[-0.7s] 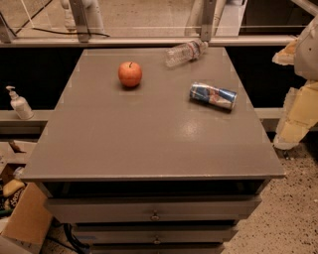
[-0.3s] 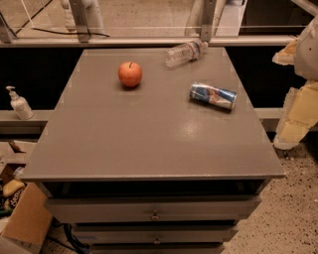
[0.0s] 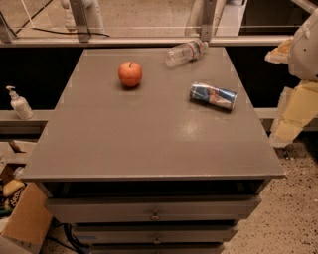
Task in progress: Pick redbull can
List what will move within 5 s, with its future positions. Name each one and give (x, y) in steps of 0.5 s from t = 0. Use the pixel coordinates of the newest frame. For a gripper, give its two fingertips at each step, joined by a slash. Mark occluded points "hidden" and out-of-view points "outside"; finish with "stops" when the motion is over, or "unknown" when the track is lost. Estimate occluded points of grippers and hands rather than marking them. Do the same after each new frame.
blue and silver Red Bull can: (213, 96) (213, 96) (213, 96) (213, 96) (213, 96) (213, 96) (216, 97) (220, 99) (218, 108) (213, 121) (206, 133)
robot gripper: (277, 144)/(267, 59) (242, 138)/(235, 63) (223, 127)/(221, 62) (213, 118)/(216, 63) (210, 117)/(215, 72) (212, 116)/(217, 81) (217, 113)/(221, 88) (222, 108)/(224, 93) (223, 111)/(224, 102) (219, 118)/(219, 113) (210, 126)/(208, 122)

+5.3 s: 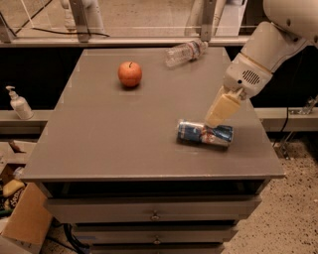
blue and silver Red Bull can: (205, 133) (204, 133) (204, 134) (204, 133) (204, 132) (205, 131) (205, 131) (205, 131) (205, 131) (203, 129) (196, 120)
robot gripper: (210, 126)/(208, 121) (209, 127)/(207, 122) (207, 132)/(204, 116) (216, 142)/(209, 101) (225, 155)/(214, 94) (216, 170)/(204, 102) (208, 171)/(198, 106) (201, 165)/(194, 108) (197, 154)/(195, 118) (194, 143)/(193, 121) (187, 133)/(186, 110)

